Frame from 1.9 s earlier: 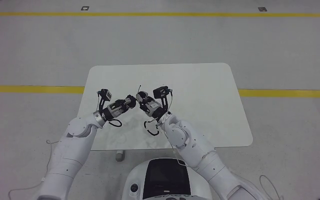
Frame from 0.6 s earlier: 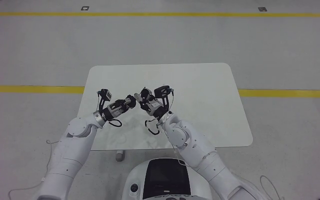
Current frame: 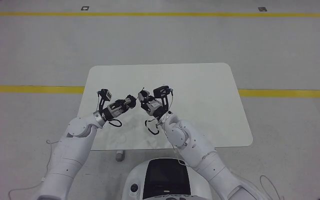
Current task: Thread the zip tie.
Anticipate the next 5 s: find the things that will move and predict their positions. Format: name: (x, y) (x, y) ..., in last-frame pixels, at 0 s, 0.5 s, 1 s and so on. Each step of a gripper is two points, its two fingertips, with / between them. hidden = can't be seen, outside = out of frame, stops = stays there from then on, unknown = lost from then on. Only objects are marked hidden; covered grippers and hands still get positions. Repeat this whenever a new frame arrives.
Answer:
black zip tie: (138, 95) (138, 96) (139, 96) (138, 95) (133, 94) (130, 92) (129, 91) stops
black zip tie: (129, 102) (129, 102) (129, 102) (128, 102) (124, 102) stops
robot's left gripper: (135, 98)/(135, 98) (135, 98)/(135, 98) (135, 98)/(135, 98) (134, 97)/(134, 97) (130, 99)/(130, 98) (125, 98)/(124, 98) (125, 98)/(125, 98) stops
robot's right gripper: (138, 93)/(138, 93) (137, 94)/(138, 94) (136, 96)/(145, 92) (134, 104)/(154, 92) (132, 112)/(153, 91) (131, 112)/(152, 89) (131, 110)/(152, 88) (130, 110)/(152, 88) (128, 109)/(151, 86) (129, 107)/(146, 90) (126, 107)/(139, 93)

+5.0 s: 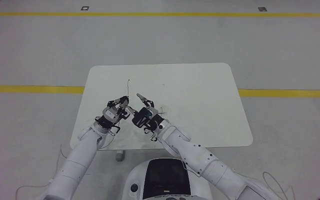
black zip tie: (128, 89) (128, 89) (127, 89) (126, 91) (127, 94) (129, 95) (131, 95) (133, 95) (134, 95) stops
robot's right gripper: (126, 107)/(139, 93) (125, 104)/(135, 93) (129, 99)/(130, 97) (132, 97)/(132, 97) (136, 96)/(136, 96) (139, 96)/(139, 96) (141, 96)/(141, 95) (142, 95)/(142, 95) stops

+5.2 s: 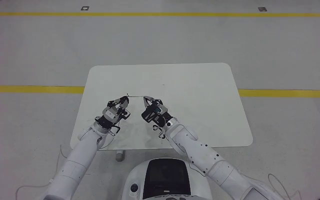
black zip tie: (135, 96) (136, 96) (137, 97) (137, 97) (138, 97) (139, 97) (140, 98) (137, 102) (137, 103) (137, 106) (137, 106)
robot's right gripper: (144, 96)/(144, 96) (145, 97)/(145, 97) (145, 98)/(145, 97) (146, 98)/(146, 98) (147, 99)/(147, 98) (148, 98)/(148, 98) (149, 99)/(149, 98) (150, 105)/(166, 93) (152, 105)/(176, 90) (157, 102)/(179, 90) (159, 99)/(181, 90)

